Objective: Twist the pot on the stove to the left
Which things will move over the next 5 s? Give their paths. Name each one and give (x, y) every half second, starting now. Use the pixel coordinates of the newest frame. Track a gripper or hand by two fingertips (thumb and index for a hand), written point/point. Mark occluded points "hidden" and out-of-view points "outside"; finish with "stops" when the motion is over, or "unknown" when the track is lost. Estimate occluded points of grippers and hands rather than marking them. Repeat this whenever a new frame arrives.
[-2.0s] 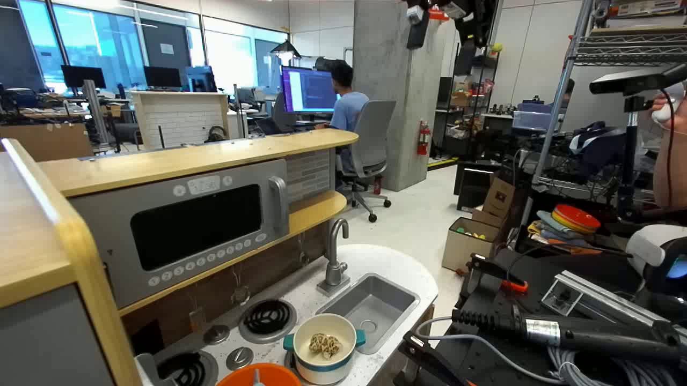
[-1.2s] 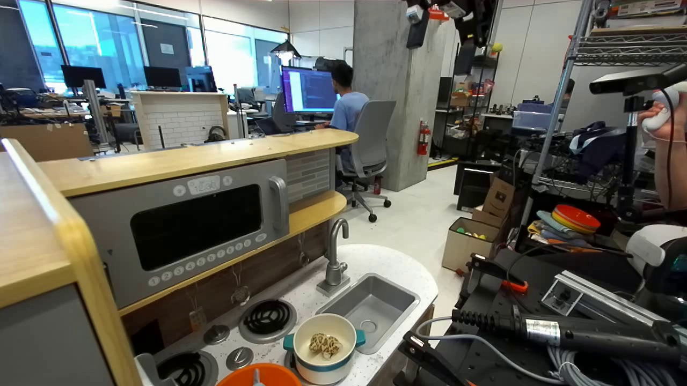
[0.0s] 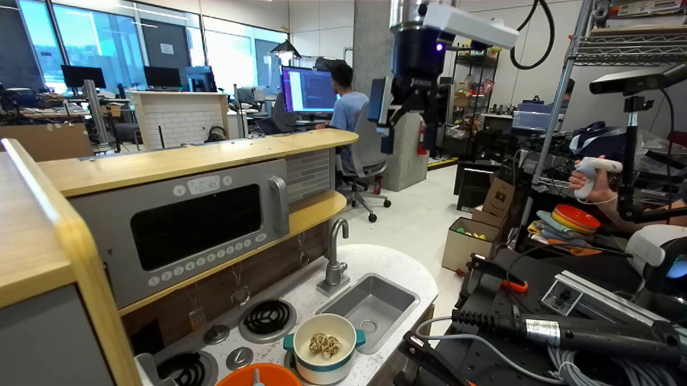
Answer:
cream and teal pot: (324, 348) (324, 348) (324, 348) (324, 348) (324, 348) (324, 348) (324, 348) (324, 348) (330, 349) (338, 348) (341, 345)
operator's hand holding controller: (588, 161)/(573, 175) (570, 176)/(552, 189) (541, 198)/(524, 213) (530, 216)/(514, 231) (536, 233)/(520, 240) (534, 240)/(517, 247) (536, 245)/(520, 253) (535, 250)/(520, 256) (535, 245)/(518, 253) (536, 240)/(518, 248) (539, 237)/(522, 245)
gripper: (428, 151)/(390, 155) (408, 194)/(372, 208) (387, 218)/(353, 237) (360, 254)/(330, 279) (349, 272)/(324, 303) (357, 281)/(338, 314) (357, 292)/(339, 326) (358, 299)/(341, 334) (357, 314)/(350, 332) (345, 316)/(343, 321) (336, 312)/(336, 315)

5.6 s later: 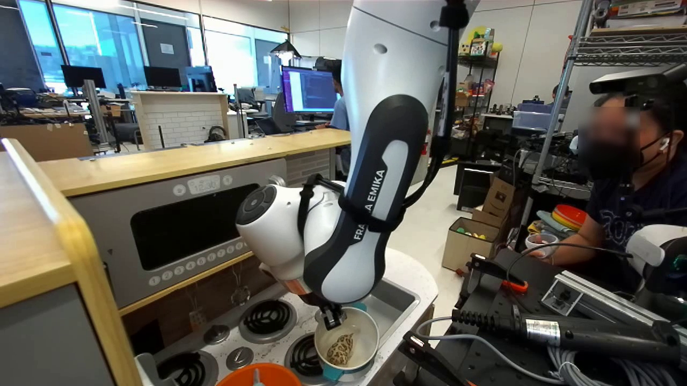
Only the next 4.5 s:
cream and teal pot: (346, 341) (340, 344) (335, 346) (334, 341) (333, 343) (332, 348) stops
operator's hand holding controller: (542, 233)/(526, 242) (530, 236)/(514, 246) (517, 239)/(502, 250) (512, 245)/(497, 255) (509, 247)/(493, 257) (508, 247)/(493, 258) (534, 237)/(517, 250) (561, 224)/(544, 239) (598, 197)/(581, 211) (633, 139)/(614, 164)
gripper: (341, 313)/(341, 316) (323, 314)/(324, 317) (313, 325)/(316, 327) (311, 319)/(314, 320) (312, 323)/(315, 325) (304, 322)/(318, 333) (291, 305)/(314, 332) (315, 288)/(331, 318) (352, 280)/(368, 311) (383, 244)/(391, 274)

